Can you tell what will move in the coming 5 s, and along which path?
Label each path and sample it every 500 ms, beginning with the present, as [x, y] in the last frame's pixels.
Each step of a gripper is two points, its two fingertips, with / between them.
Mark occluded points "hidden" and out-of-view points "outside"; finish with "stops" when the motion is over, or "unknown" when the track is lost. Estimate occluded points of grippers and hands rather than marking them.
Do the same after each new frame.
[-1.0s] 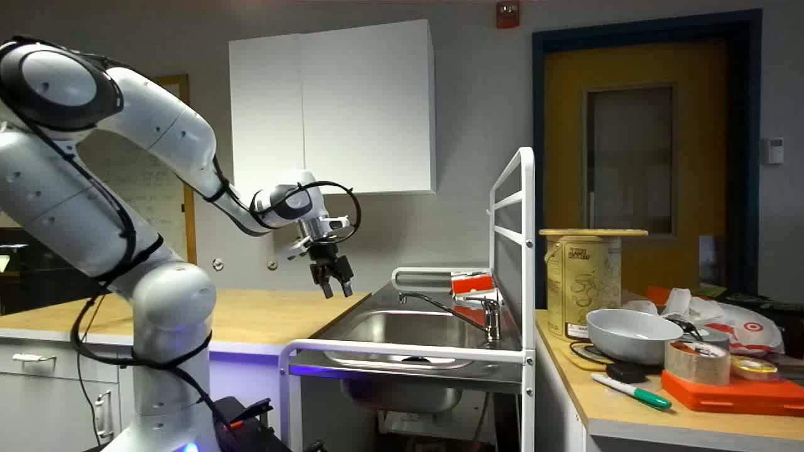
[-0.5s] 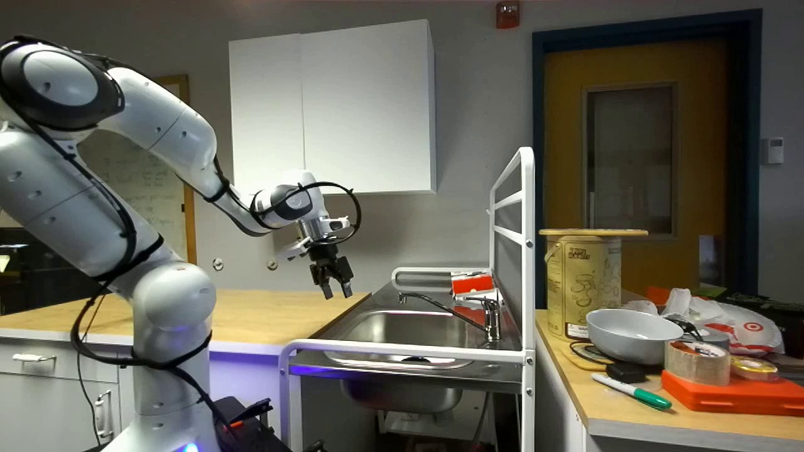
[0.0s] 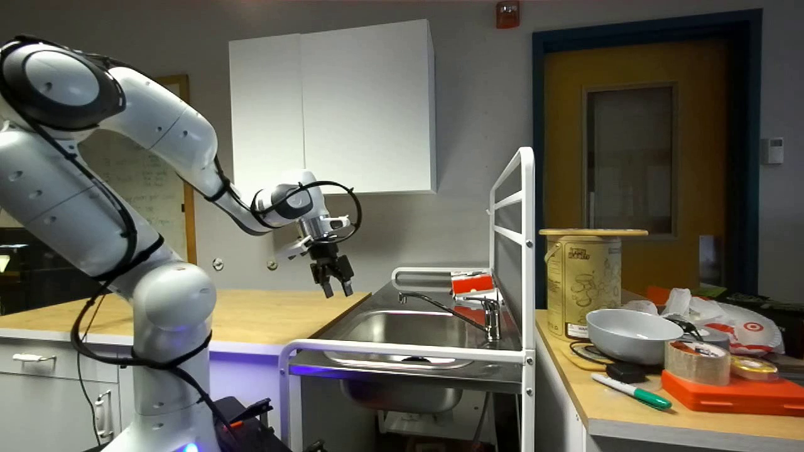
gripper: [349, 294]/[331, 296] [366, 283]/[350, 285] [389, 274]/[379, 273] [408, 285]/[401, 281] [428, 299]/[423, 292] [430, 308]/[425, 301] [431, 315]/[429, 310] [432, 316]/[432, 315] [432, 317]/[431, 316] [432, 320]/[431, 319] [436, 325]/[436, 324]

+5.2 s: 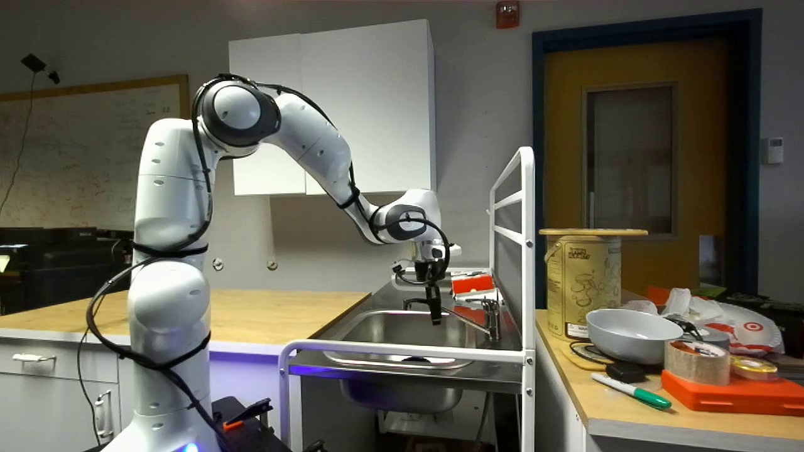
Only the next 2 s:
gripper: [439, 330]/[438, 328] [439, 331]/[439, 329] [441, 331]/[439, 327] [435, 327]/[433, 318] [424, 312]/[421, 302]

